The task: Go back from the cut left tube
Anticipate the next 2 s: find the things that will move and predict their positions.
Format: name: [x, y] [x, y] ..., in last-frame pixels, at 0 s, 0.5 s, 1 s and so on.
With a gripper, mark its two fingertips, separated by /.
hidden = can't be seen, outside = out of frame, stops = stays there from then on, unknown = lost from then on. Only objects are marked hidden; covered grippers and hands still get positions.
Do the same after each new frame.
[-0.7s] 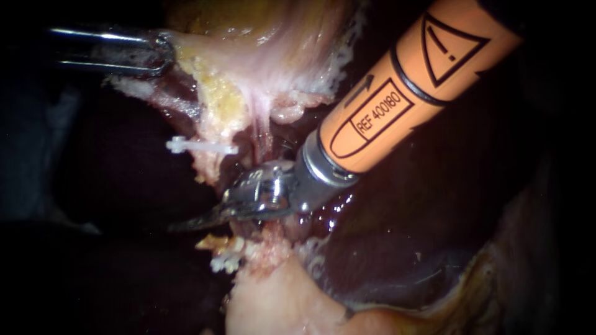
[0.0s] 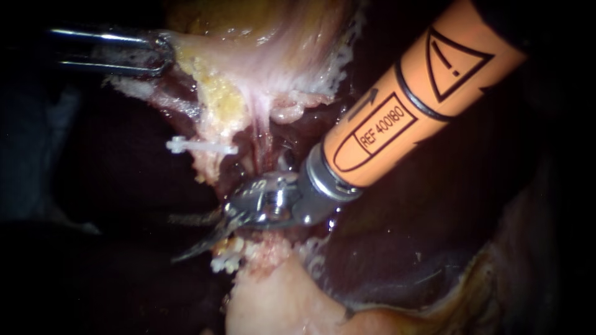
yellow-pink gallbladder: [250, 61] [250, 61] [250, 61] [262, 64] [274, 68]
left gripper: [173, 45]/[170, 65] [173, 45]/[170, 65] [174, 46]/[171, 66] [192, 51]/[189, 71] [213, 61]/[210, 80]
right gripper: [169, 220]/[171, 262] [264, 208]/[268, 265] [364, 163]/[370, 220] stops

